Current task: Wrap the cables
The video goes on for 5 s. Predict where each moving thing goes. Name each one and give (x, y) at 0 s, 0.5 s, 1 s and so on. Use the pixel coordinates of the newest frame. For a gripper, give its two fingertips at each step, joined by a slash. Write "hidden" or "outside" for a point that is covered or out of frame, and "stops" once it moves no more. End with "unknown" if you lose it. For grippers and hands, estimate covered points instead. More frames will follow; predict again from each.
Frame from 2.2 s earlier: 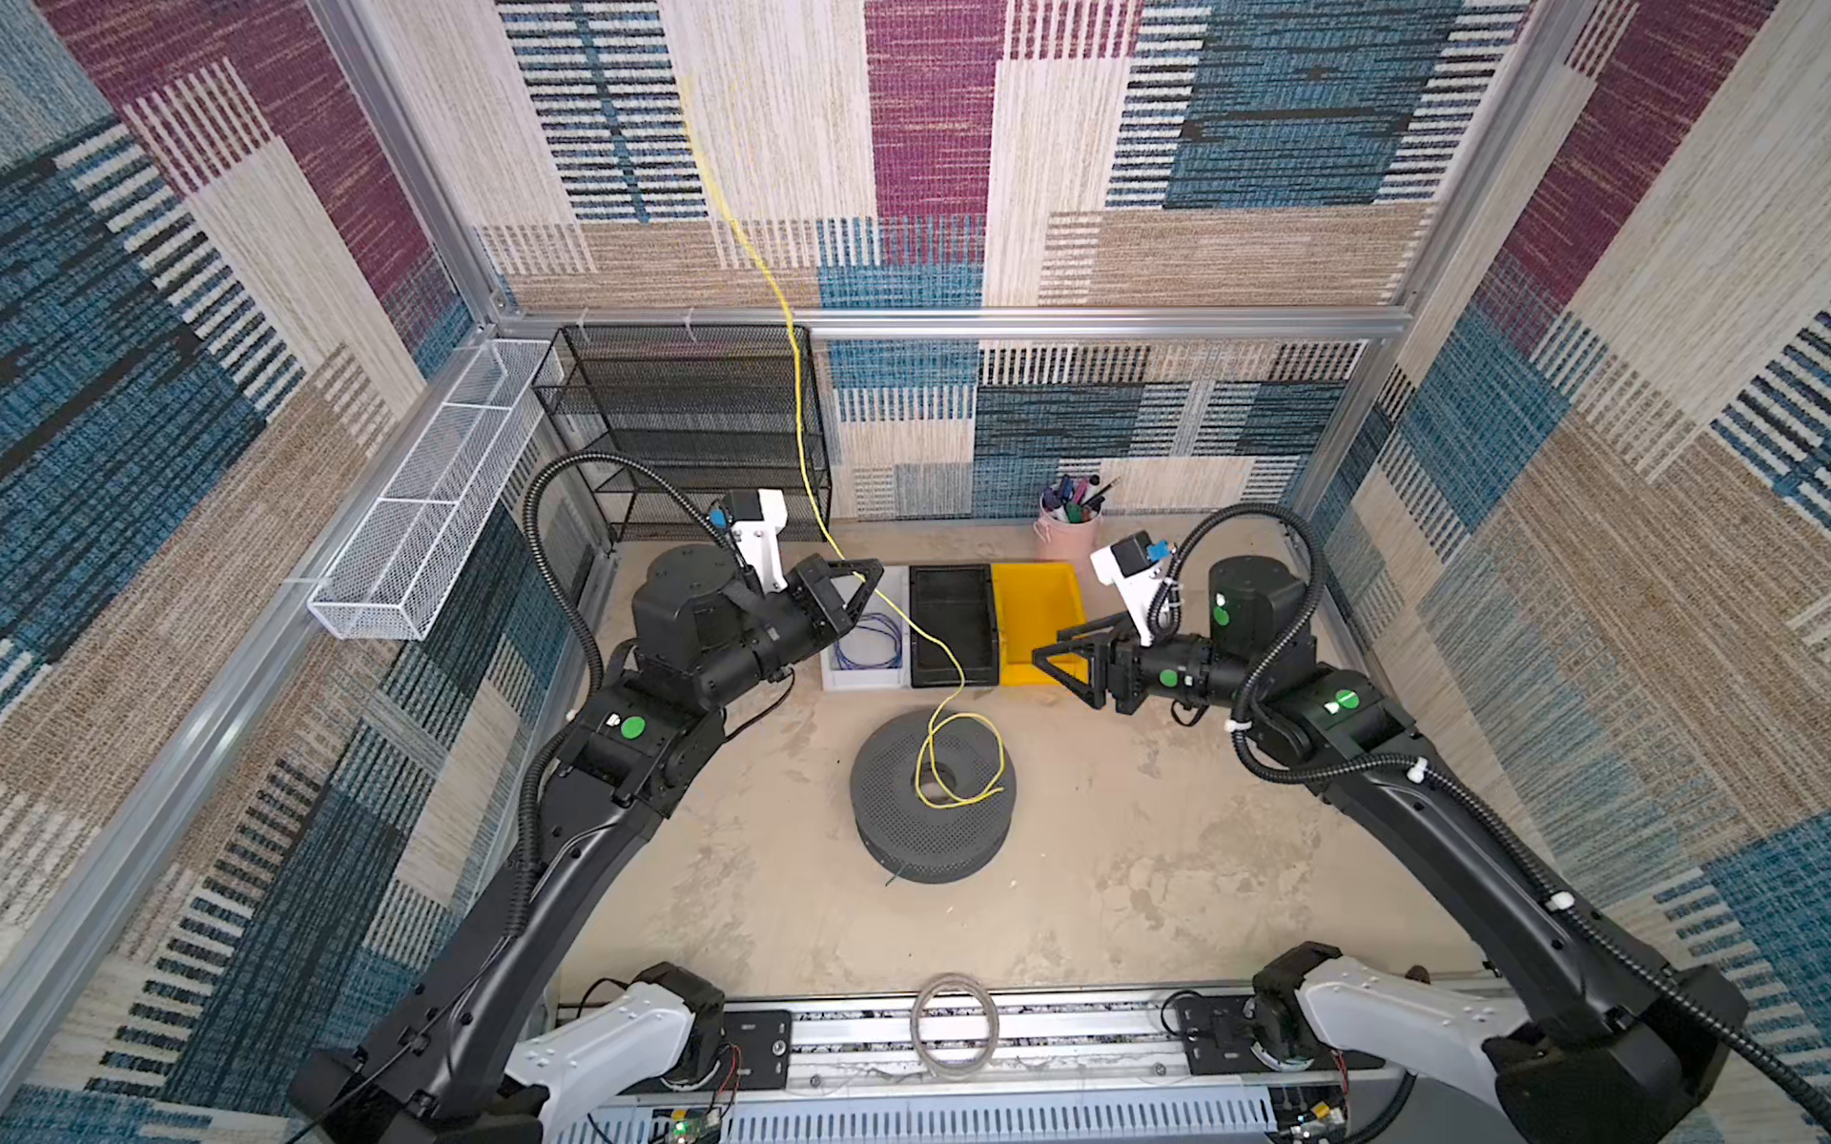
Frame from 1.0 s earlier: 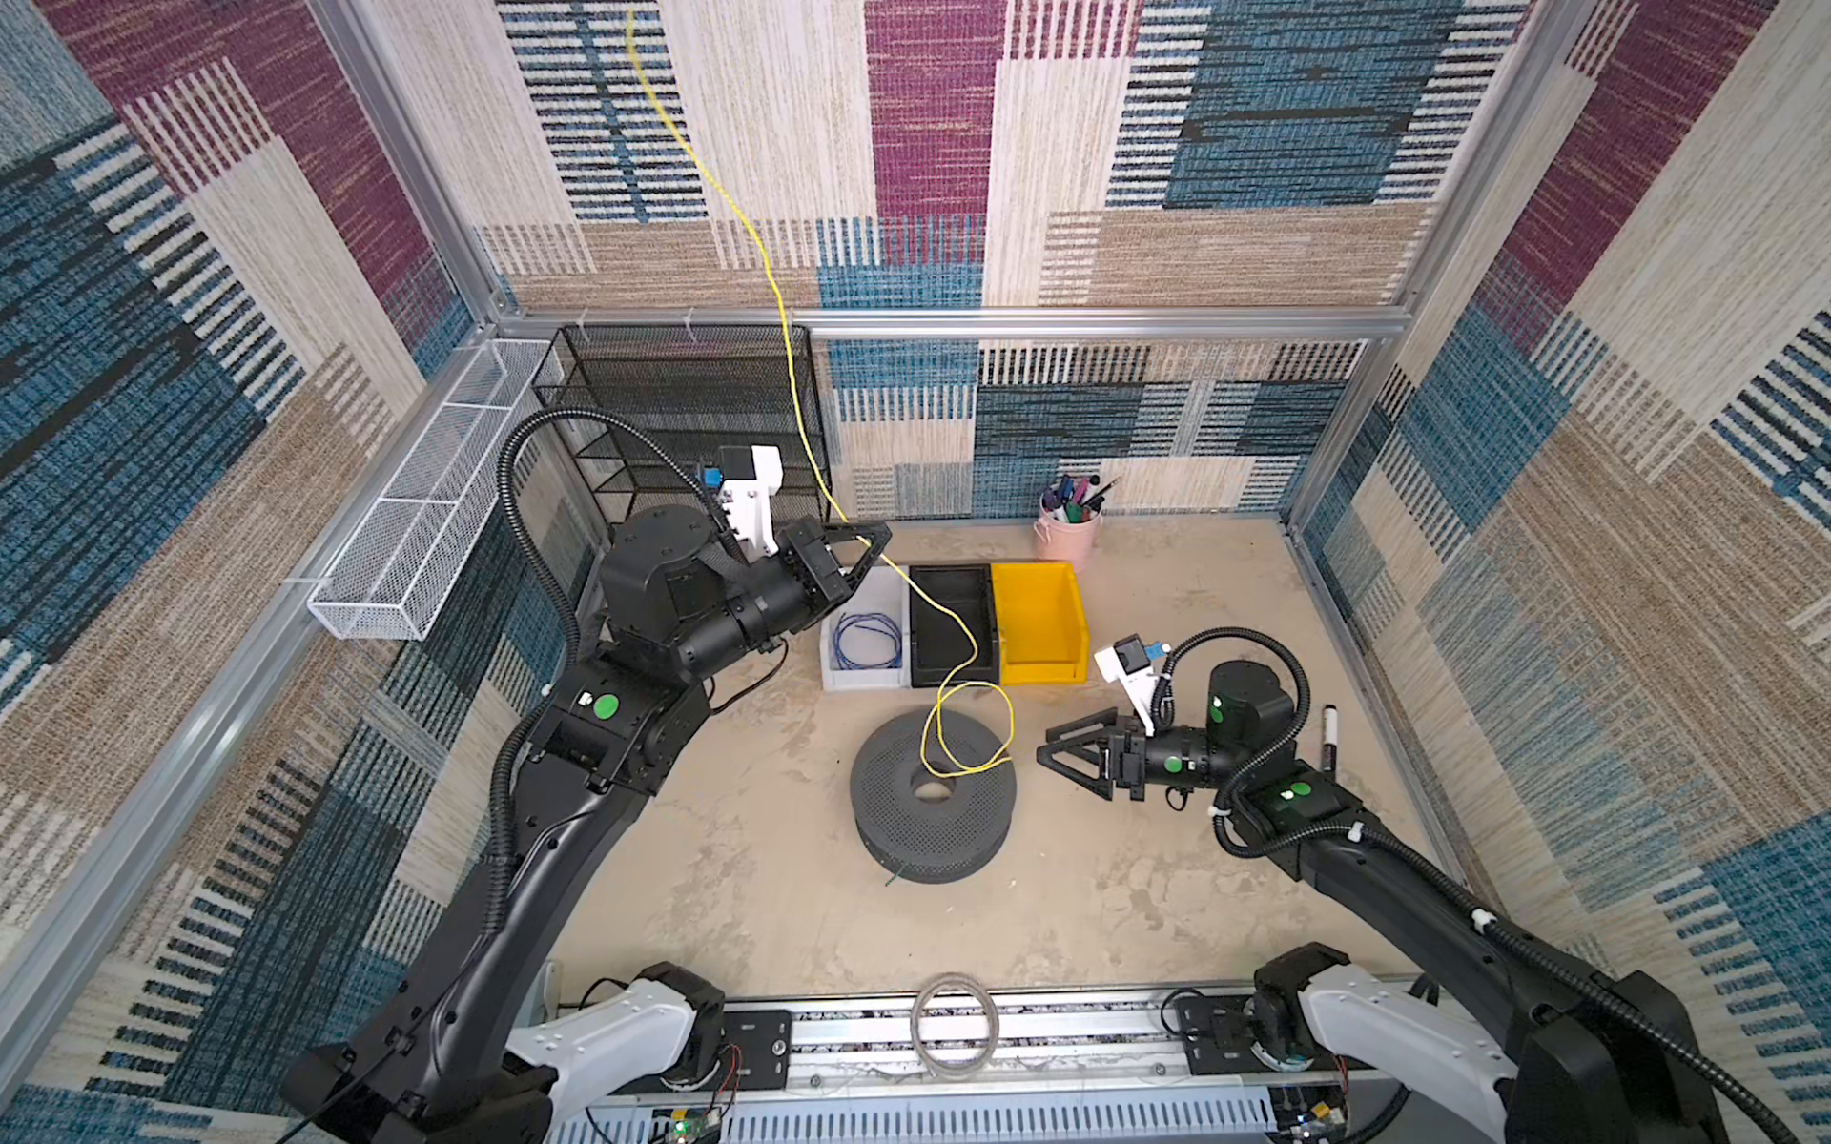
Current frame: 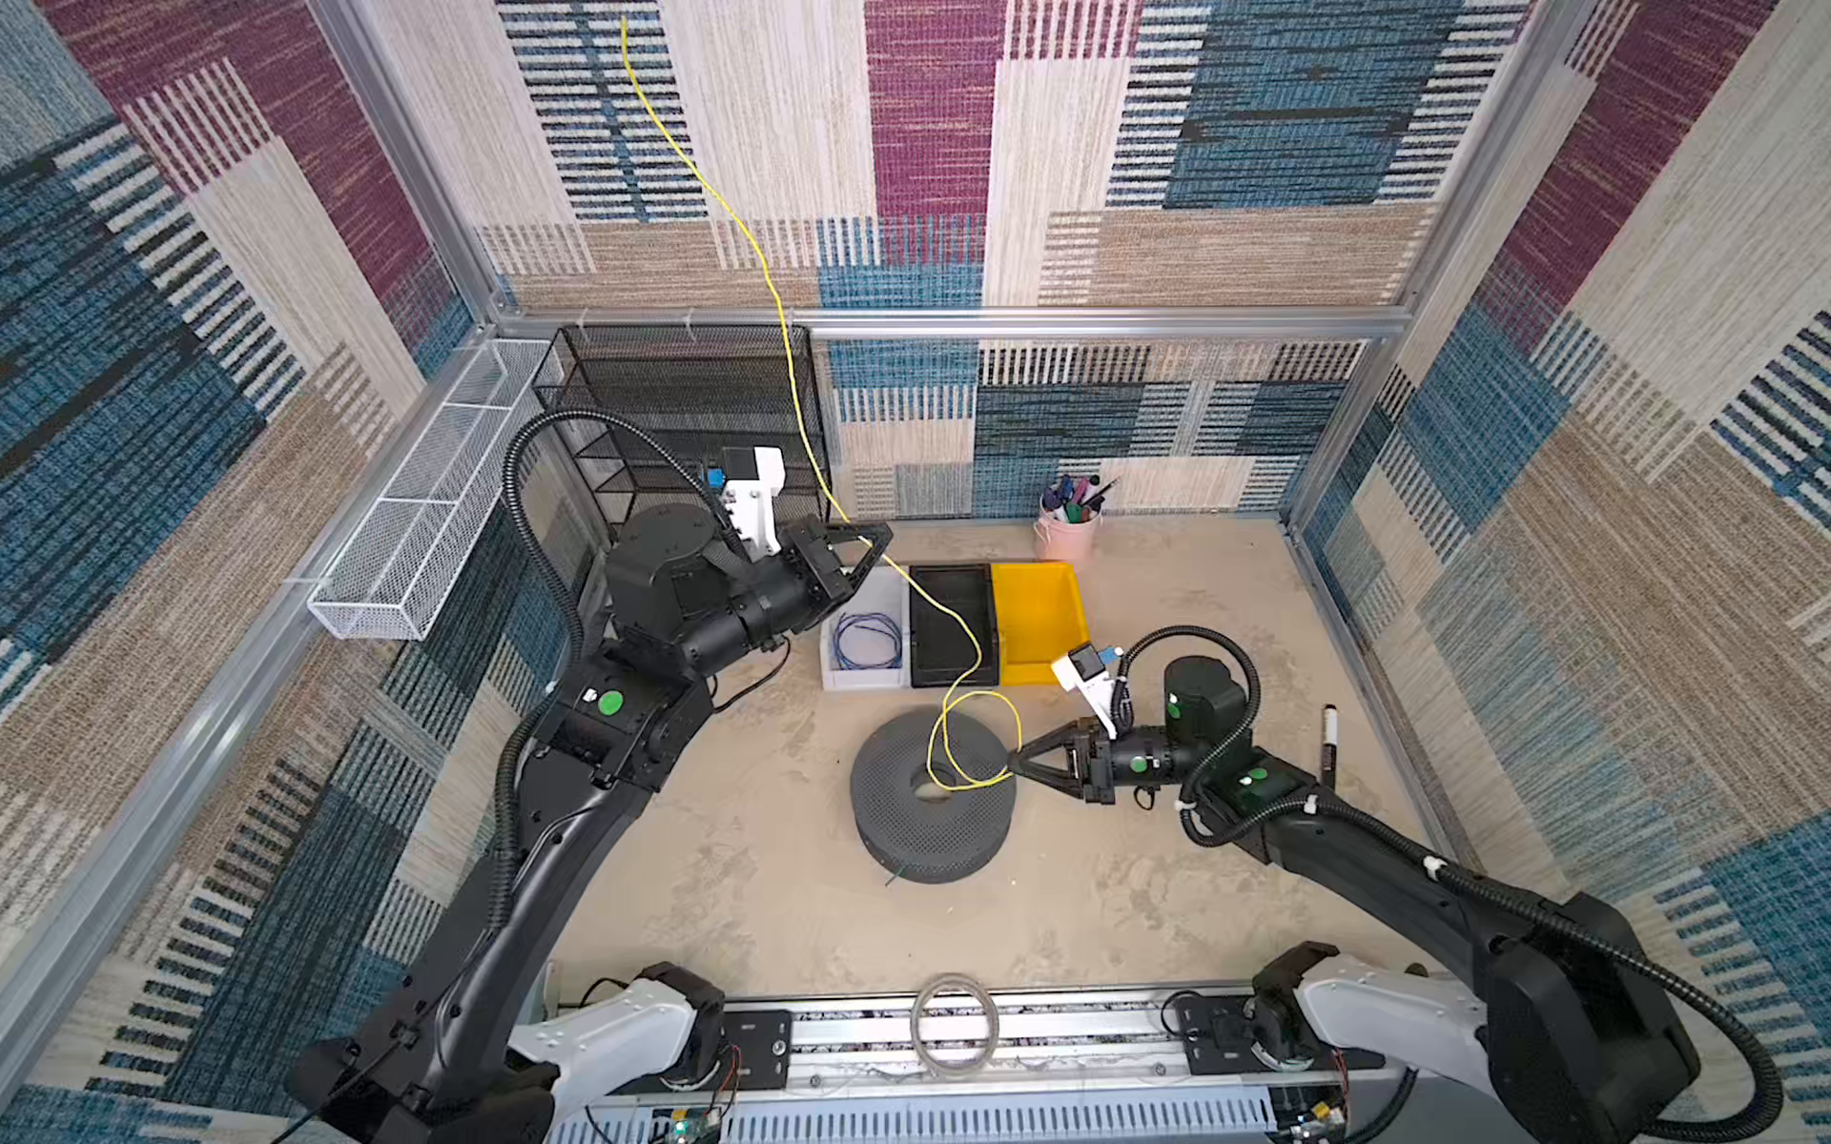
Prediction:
yellow cable: (821, 492) (826, 499) (830, 503) (831, 509) (819, 511) (800, 484) (798, 477) (779, 478) (747, 483) (745, 500) (786, 506)
robot's left gripper: (888, 531)/(889, 531) (891, 533)/(891, 532) (891, 539)/(892, 538) (889, 542)/(890, 541) (873, 544)/(874, 543) (867, 546)/(867, 545) (867, 544)/(868, 544) (858, 537)/(858, 536) (787, 506)/(788, 505) (768, 512)/(769, 512) (831, 509)/(831, 508)
robot's right gripper: (1008, 764)/(1010, 759) (1005, 764)/(1006, 761) (1009, 772)/(1016, 760) (1026, 746)/(1036, 730) (935, 792)/(944, 762) (891, 793)/(906, 764) (900, 800)/(917, 772) (925, 791)/(927, 788) (1050, 760)/(1051, 758) (1086, 736)/(1087, 735) (1059, 697)/(1060, 697)

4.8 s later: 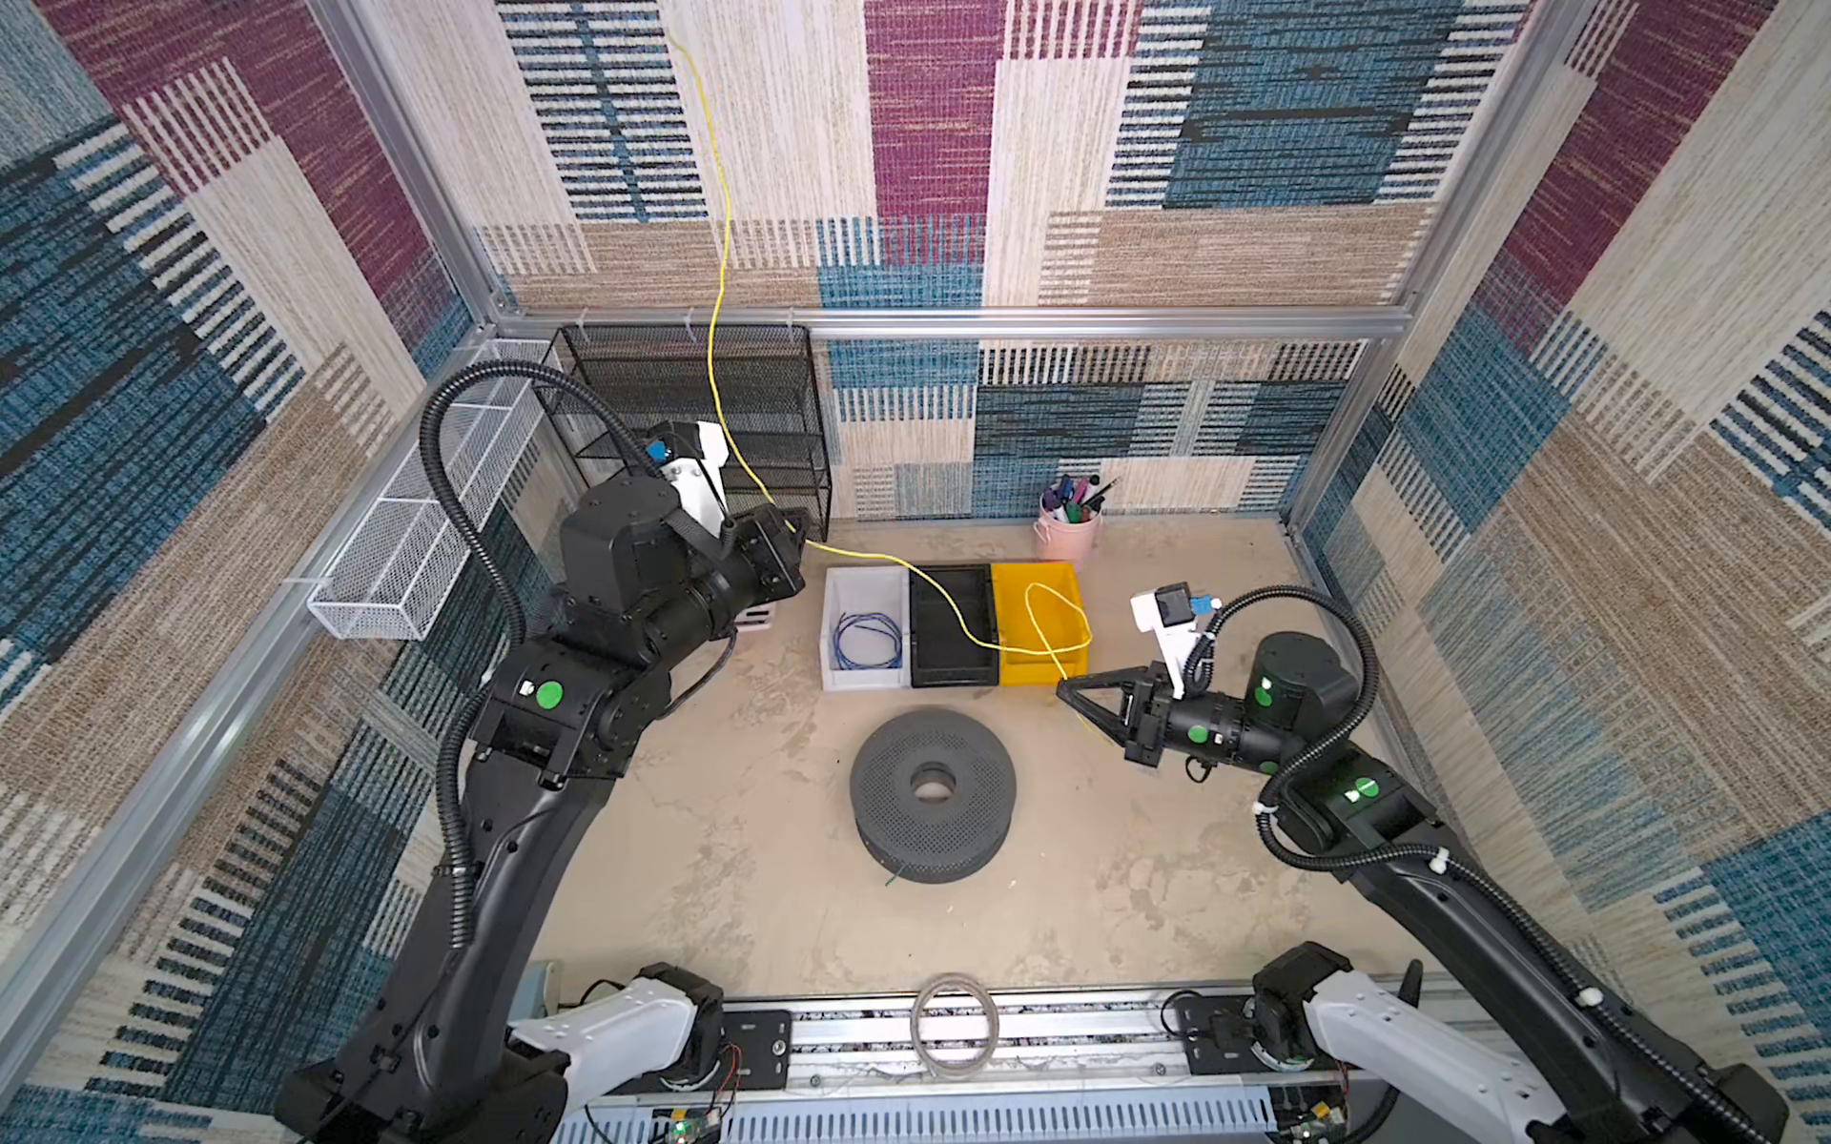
yellow cable: (764, 492) (819, 527) (854, 525) (873, 538) (875, 544) (877, 550) (878, 552) (871, 547) (853, 547) (815, 577) (801, 584)
robot's left gripper: (809, 516)/(810, 516) (836, 509)/(836, 509) (853, 494)/(854, 493) (874, 505)/(875, 505) (874, 510)/(874, 510) (872, 515)/(873, 514) (872, 515)/(873, 515) (874, 516)/(874, 516) (870, 515)/(870, 515) (809, 549)/(810, 549) (797, 555)/(798, 555)
robot's right gripper: (1058, 688)/(1059, 687) (1053, 692)/(1073, 674) (1070, 707)/(1089, 675) (1042, 703)/(1054, 665) (1012, 721)/(1027, 683) (1031, 693)/(1059, 649) (1030, 731)/(1053, 688) (1006, 741)/(1028, 699) (1041, 658)/(1042, 658) (1165, 631)/(1167, 631) (1168, 631)/(1178, 636)

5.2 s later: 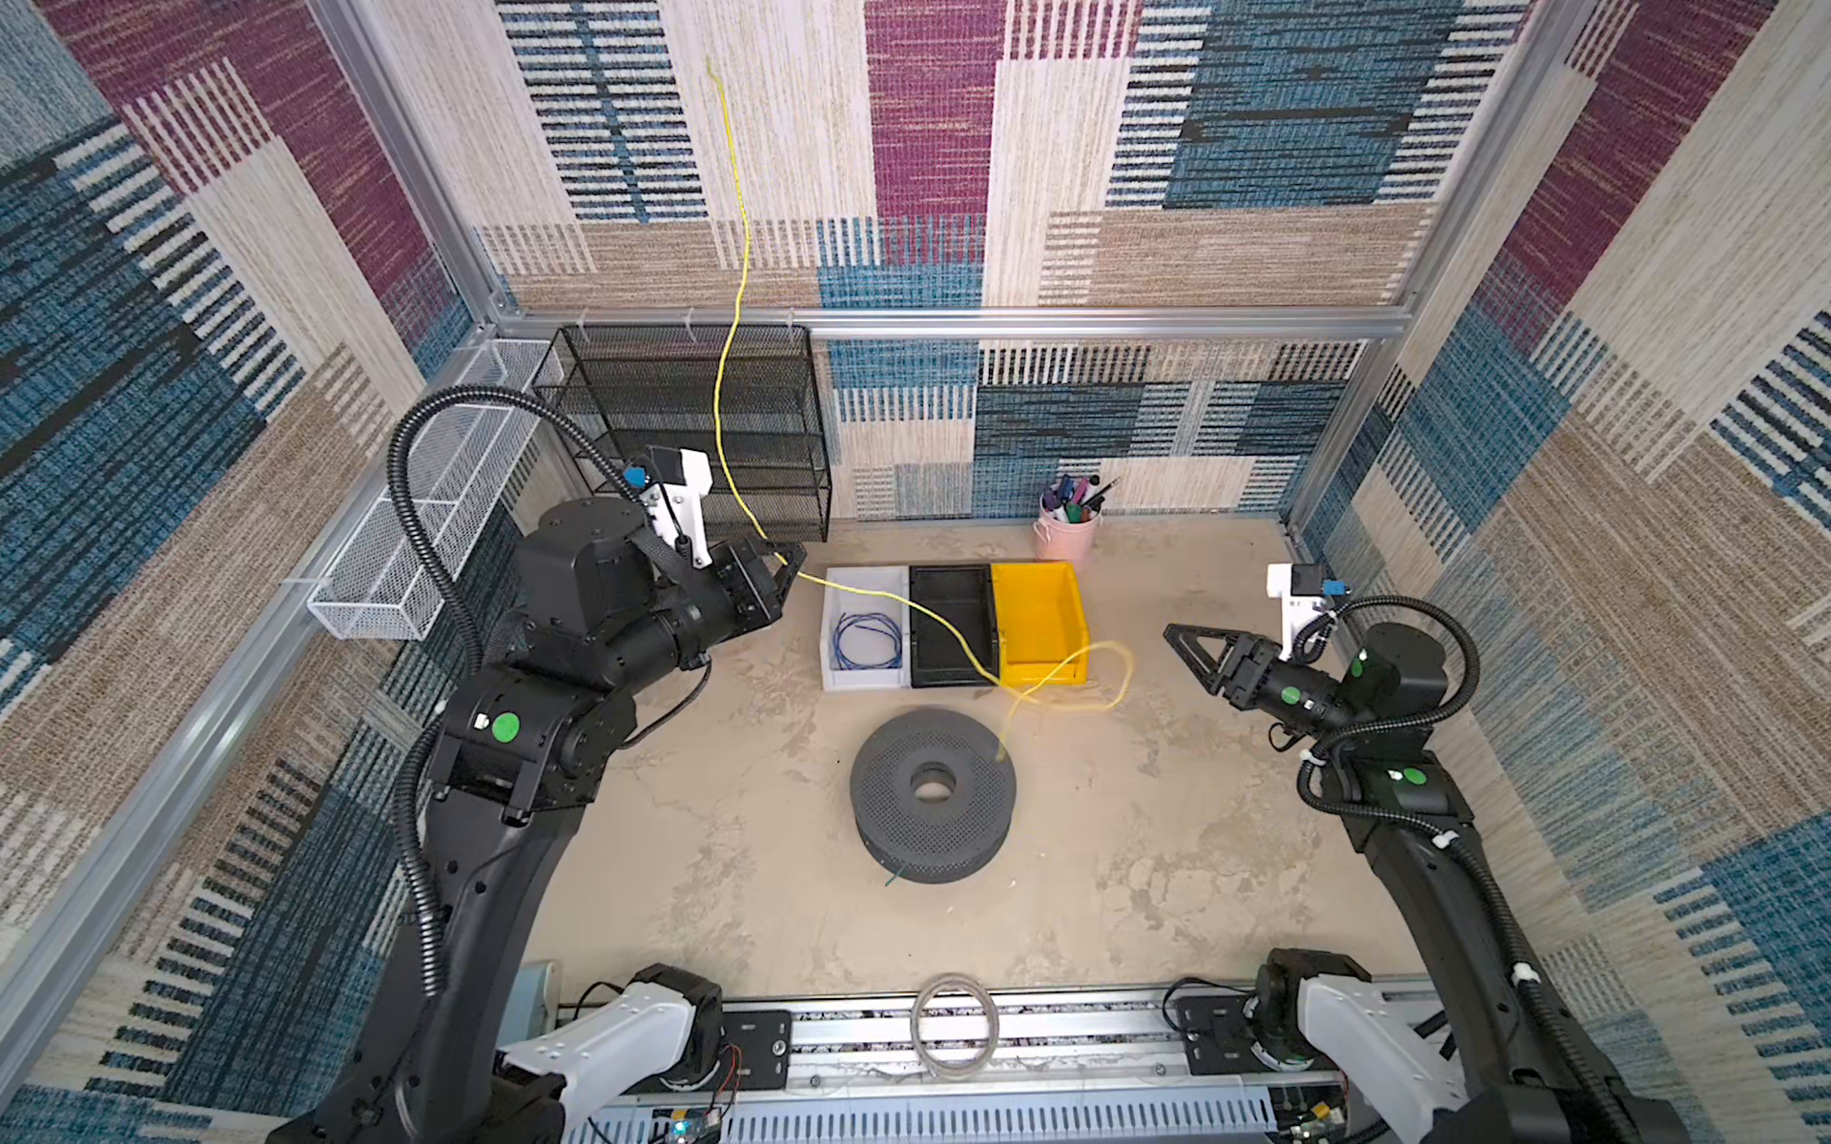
yellow cable: (804, 578) (807, 555) (815, 558) (789, 541) (783, 525) (781, 522) (777, 553) (773, 584) (797, 603) (769, 593) (692, 558)
robot's left gripper: (802, 549)/(803, 548) (803, 527)/(804, 527) (817, 534)/(818, 534) (813, 544)/(814, 544) (832, 544)/(833, 543) (835, 542)/(836, 541) (820, 553)/(821, 552) (794, 577)/(795, 577) (814, 584)/(815, 584) (786, 605)/(787, 605) (748, 575)/(749, 575)
robot's right gripper: (1168, 629)/(1184, 632) (1104, 670)/(1125, 662) (996, 739)/(1013, 719) (967, 764)/(993, 751) (956, 770)/(985, 759) (948, 760)/(972, 753) (1009, 699)/(1010, 699) (1133, 631)/(1132, 632) (1106, 637)/(1105, 638) (1131, 584)/(1130, 584) (1105, 654)/(1105, 654)

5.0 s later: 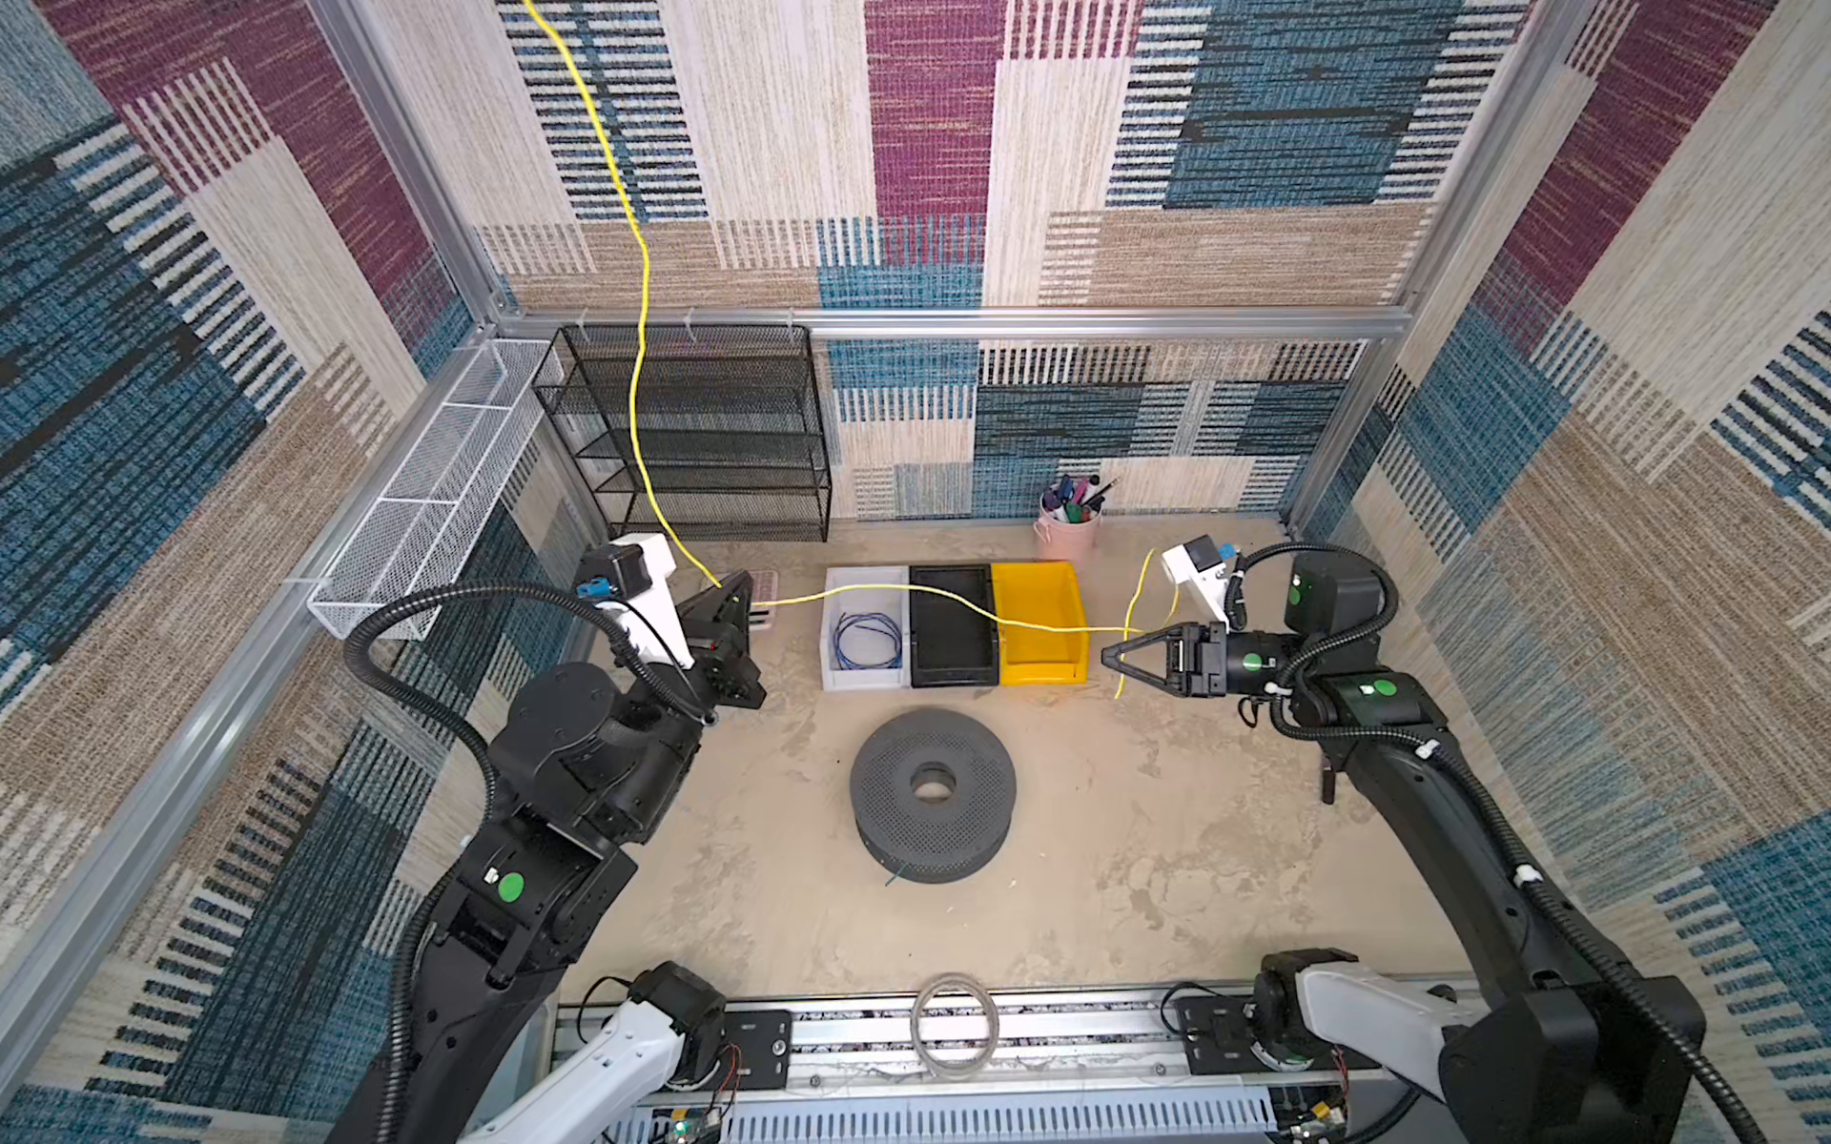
yellow cable: (692, 558) (712, 527) (743, 532) (749, 528) (771, 556) (743, 550) (716, 528) (733, 527) (746, 562) (758, 611) (739, 633)
robot's left gripper: (748, 575)/(749, 575) (793, 551)/(794, 551) (802, 570)/(803, 570) (797, 531)/(798, 531) (792, 538)/(793, 538) (739, 544)/(740, 544) (765, 533)/(766, 533) (768, 526)/(770, 526) (784, 548)/(785, 548) (758, 593)/(759, 593) (704, 615)/(704, 614)
robot's right gripper: (1105, 654)/(1105, 654) (1127, 648)/(1128, 648) (1125, 644)/(1126, 643) (1137, 644)/(1160, 631) (1137, 649)/(1160, 627) (1148, 649)/(1190, 635) (1111, 680)/(1128, 667) (1062, 701)/(1074, 693) (1046, 673)/(1051, 672) (1165, 603)/(1165, 603) (1214, 612)/(1214, 612)

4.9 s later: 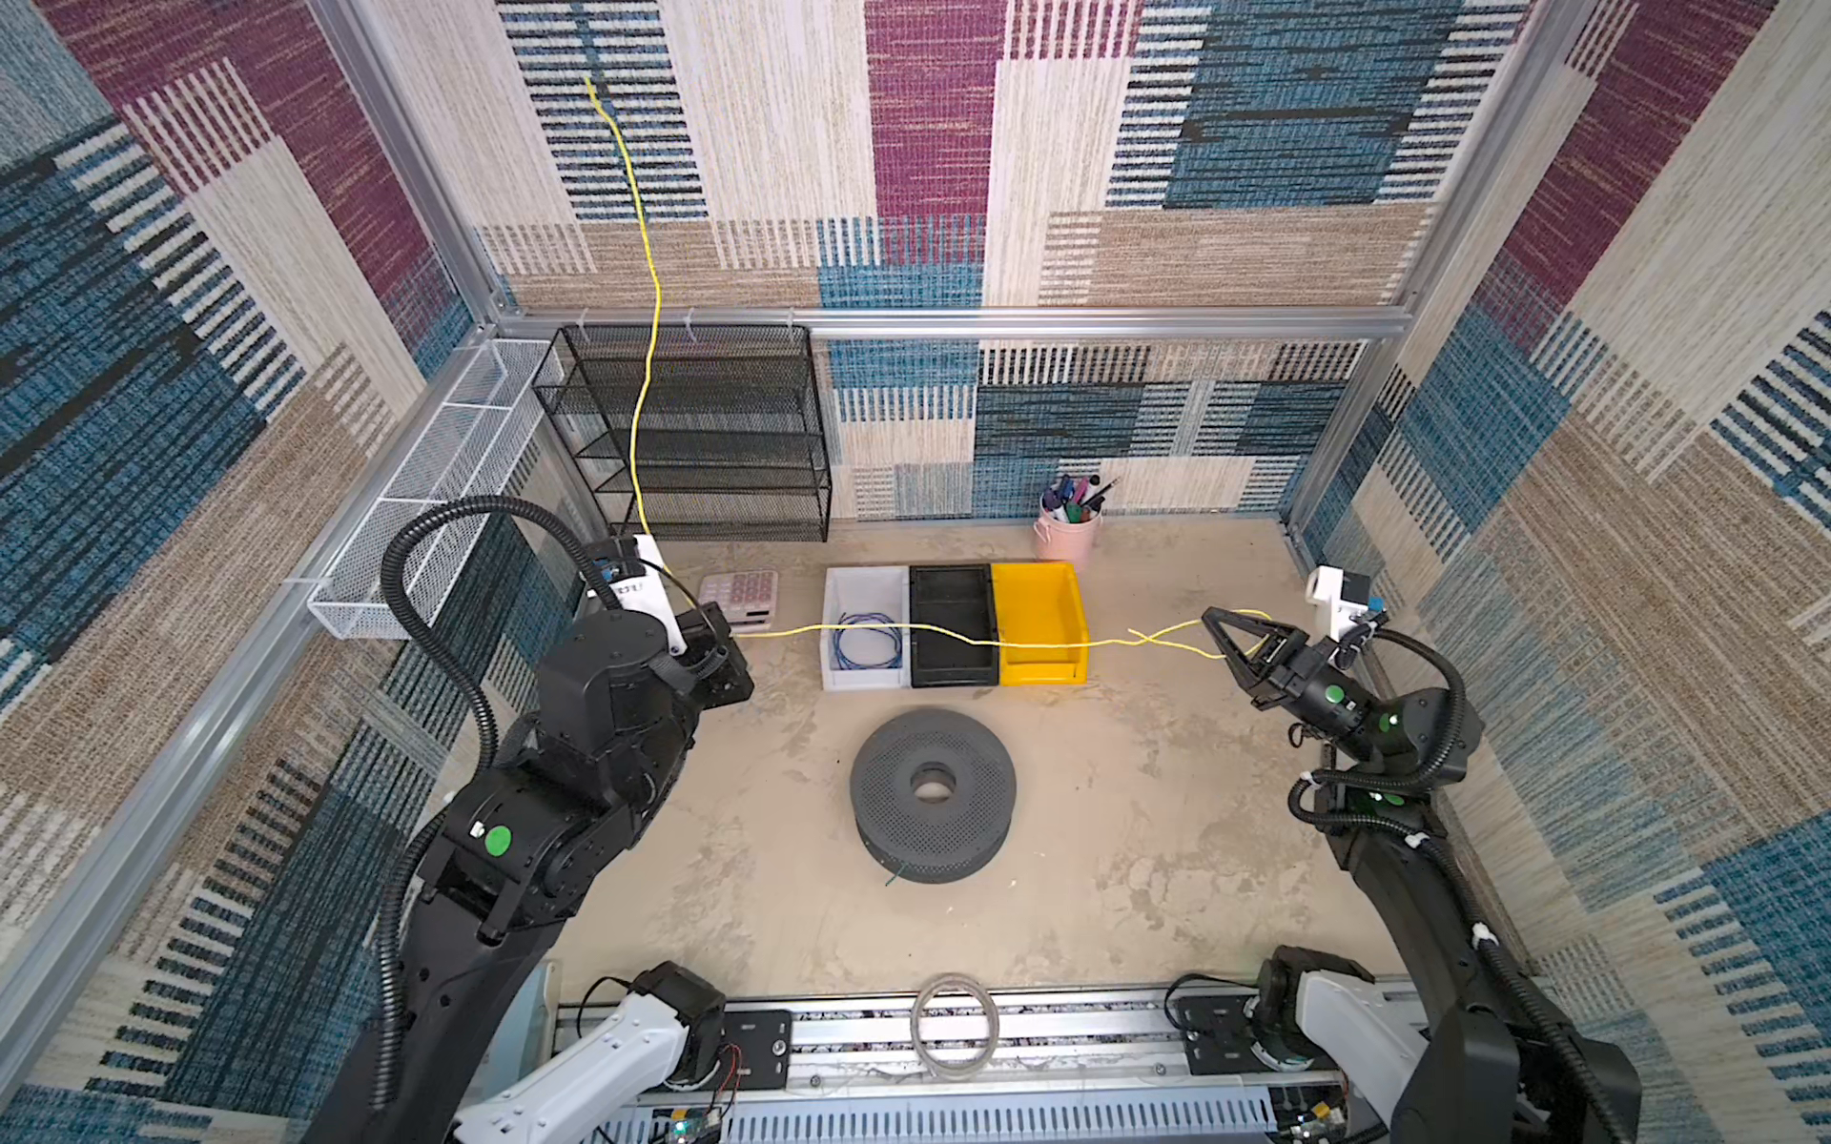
yellow cable: (741, 629) (723, 658) (785, 664) (899, 685) (892, 709) (981, 697) (985, 669) (910, 651) (910, 700) (950, 701) (961, 701)
robot's left gripper: (714, 608)/(715, 608) (715, 655)/(717, 655) (707, 711)/(756, 682) (758, 794)/(815, 755) (921, 737)/(957, 716) (1056, 705)/(1085, 685) (1086, 672)/(1112, 647) (1078, 658)/(1081, 654) (1044, 675)/(1064, 652) (1042, 668)/(1066, 639) (1045, 654)/(1045, 654)
robot's right gripper: (1210, 611)/(1210, 612) (1223, 594)/(1222, 595) (1199, 624)/(1199, 625) (1212, 607)/(1212, 607) (1195, 612)/(1195, 612) (1184, 599)/(1184, 599) (1183, 604)/(1183, 604) (1175, 624)/(1174, 625) (1172, 630)/(1172, 630) (1169, 637)/(1168, 637) (1160, 657)/(1160, 657)

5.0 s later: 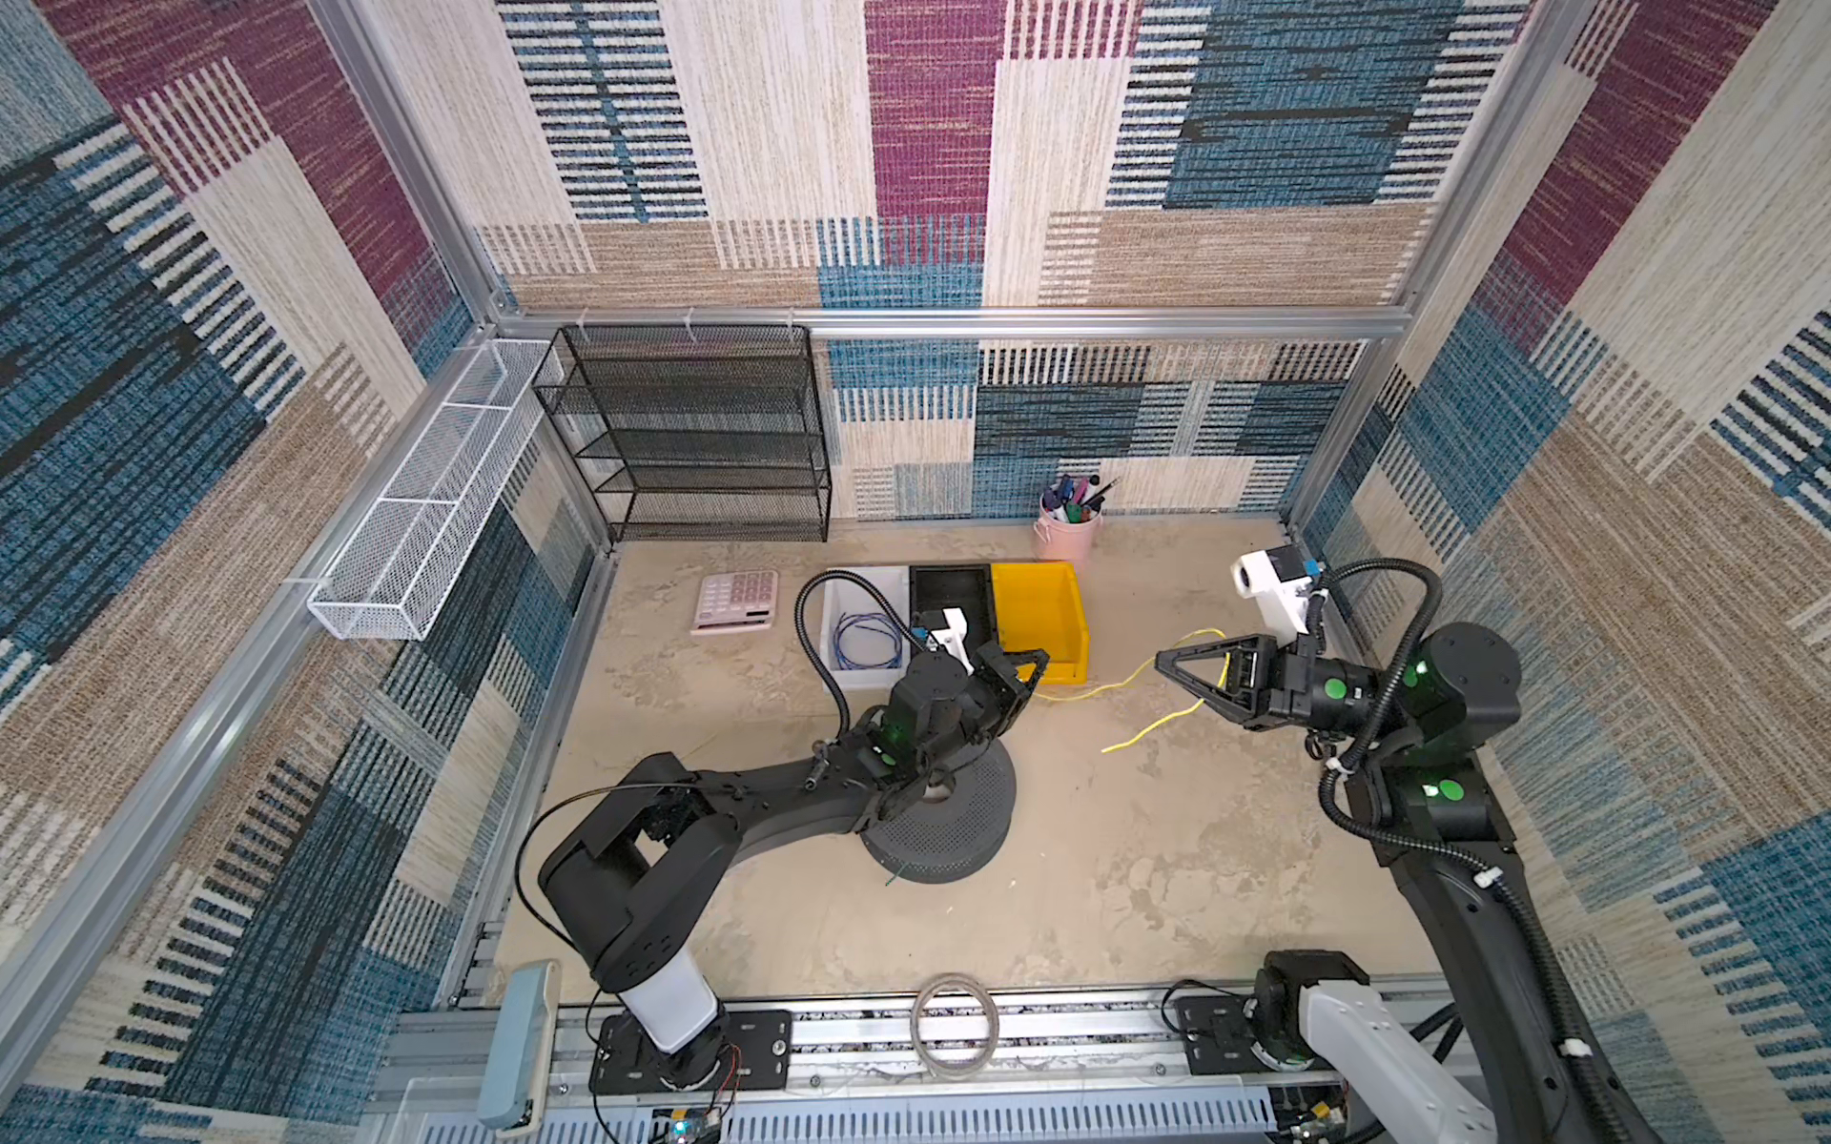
yellow cable: (961, 701) (1013, 718) (1003, 723) (994, 727) (957, 730) (940, 768) (916, 794) (902, 799) (901, 807) stops
robot's left gripper: (1045, 654)/(1045, 654) (1013, 682)/(1013, 681) (1006, 713)/(1007, 712) (995, 687)/(995, 686) (958, 694)/(958, 693) (929, 687)/(930, 686) stops
robot's right gripper: (1160, 657)/(1160, 657) (1199, 548)/(1175, 570) (1212, 499)/(1212, 499) (1219, 535)/(1240, 511) (1146, 635)/(1177, 593) (1025, 687)/(1070, 608) (908, 799)/(948, 695) (910, 858)/(938, 759) (876, 836)/(904, 757) (900, 816)/(930, 742) (867, 837)/(888, 772)

